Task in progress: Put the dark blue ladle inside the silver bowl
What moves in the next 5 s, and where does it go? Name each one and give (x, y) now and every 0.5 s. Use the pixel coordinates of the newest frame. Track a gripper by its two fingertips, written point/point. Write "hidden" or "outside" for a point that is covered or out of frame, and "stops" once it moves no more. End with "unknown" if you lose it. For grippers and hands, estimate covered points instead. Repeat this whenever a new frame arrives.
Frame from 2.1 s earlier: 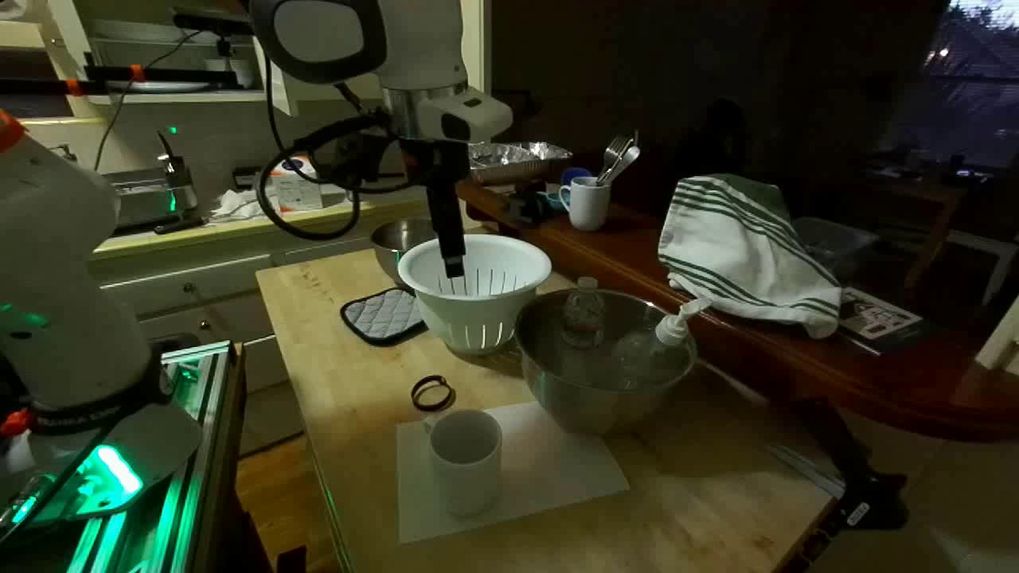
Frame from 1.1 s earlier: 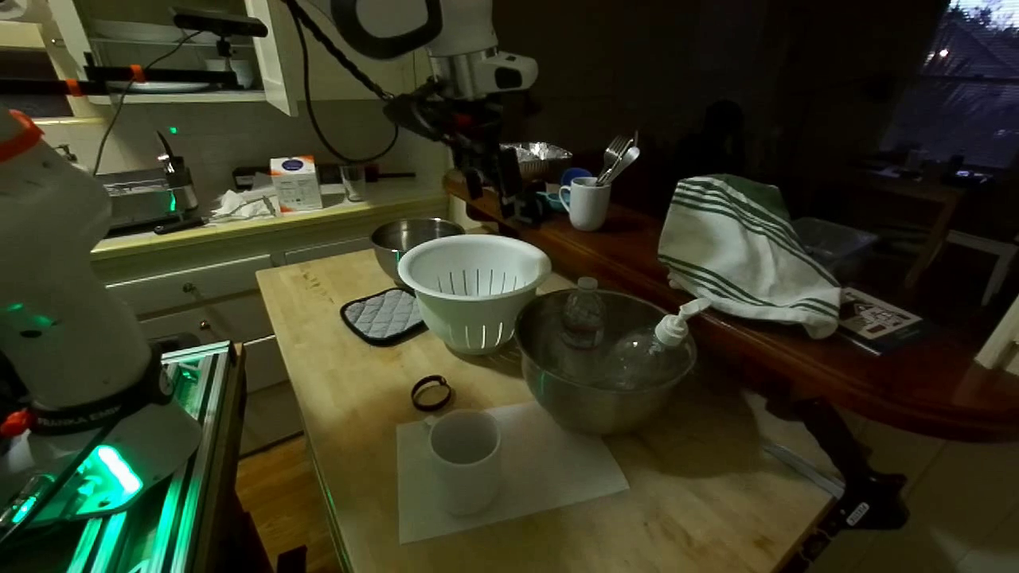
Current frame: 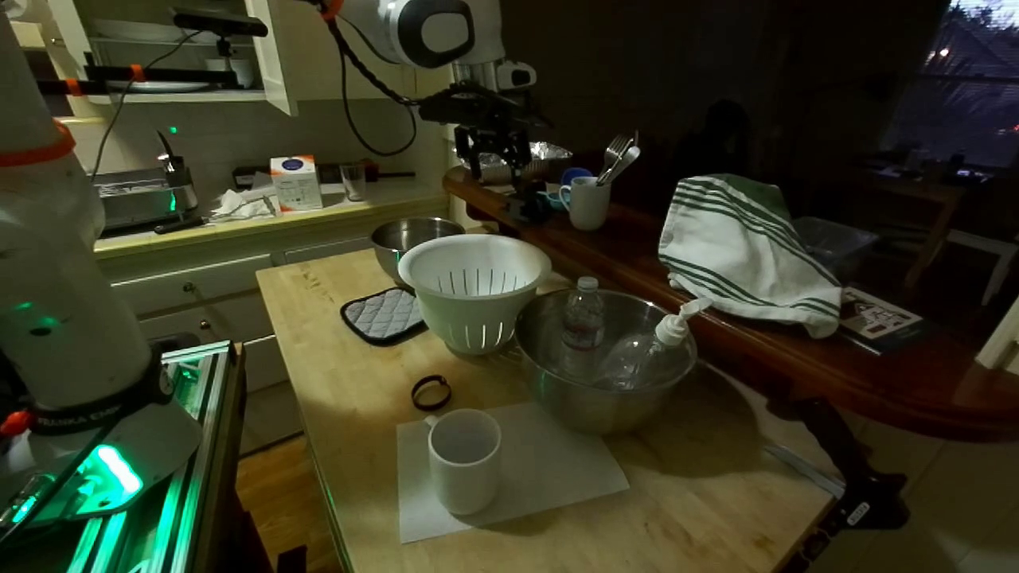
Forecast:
dark blue ladle: (548, 194) (548, 194) (548, 194) (548, 194) (548, 194) (550, 194) (551, 194) (547, 189) (545, 182) (555, 176) (562, 165)
gripper: (516, 187)/(479, 181) (526, 202)/(489, 202) (539, 192)/(503, 194) (539, 188)/(504, 188) (541, 194)/(508, 191) (539, 203)/(509, 197) (535, 209)/(515, 203) (524, 203)/(503, 199) (535, 184)/(512, 186) (545, 180)/(521, 185) (565, 162)/(541, 173)

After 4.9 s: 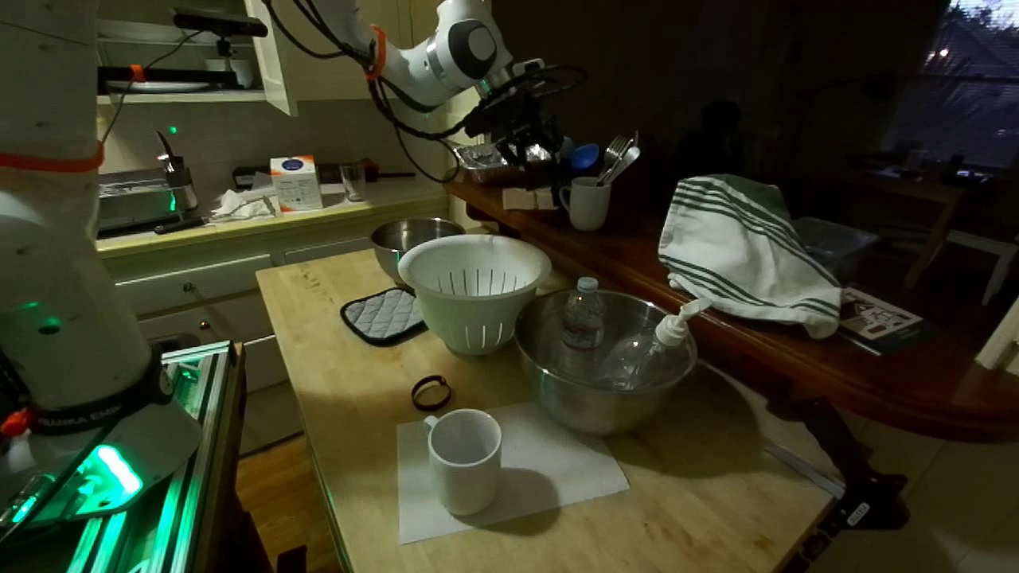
dark blue ladle: (560, 169) (565, 155) (541, 148) (519, 139) (496, 131) (473, 133) (455, 142) (452, 147) (443, 158) (449, 172) (452, 185)
gripper: (560, 167)/(536, 177) (566, 155)/(543, 166) (539, 142)/(516, 152) (538, 102)/(515, 115) (500, 105)/(477, 118) (424, 122)/(408, 136) (434, 150)/(419, 161) (431, 152)/(417, 164) (409, 174)/(400, 184) (429, 194)/(415, 201) (433, 216)/(418, 219)

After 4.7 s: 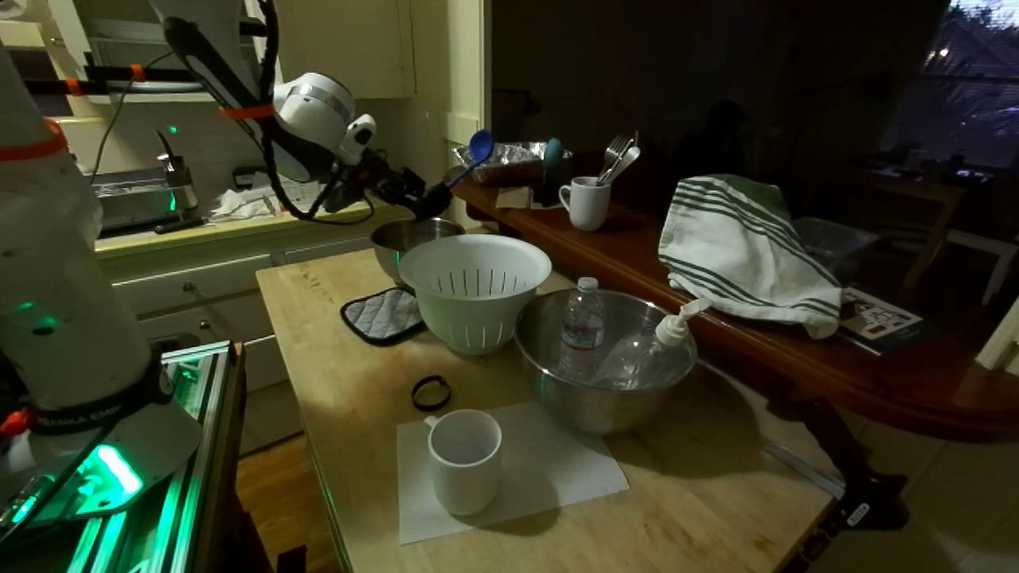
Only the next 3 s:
dark blue ladle: (452, 178) (452, 191) (452, 203) (446, 212) (433, 220) stops
small silver bowl: (417, 253) (417, 253) (417, 253) (405, 254) (393, 255) stops
gripper: (433, 201)/(419, 207) (434, 225)/(418, 227) (437, 236)/(414, 237) (424, 255)/(396, 260) (410, 220)/(383, 234) (415, 173)/(389, 189) (417, 143)/(395, 157)

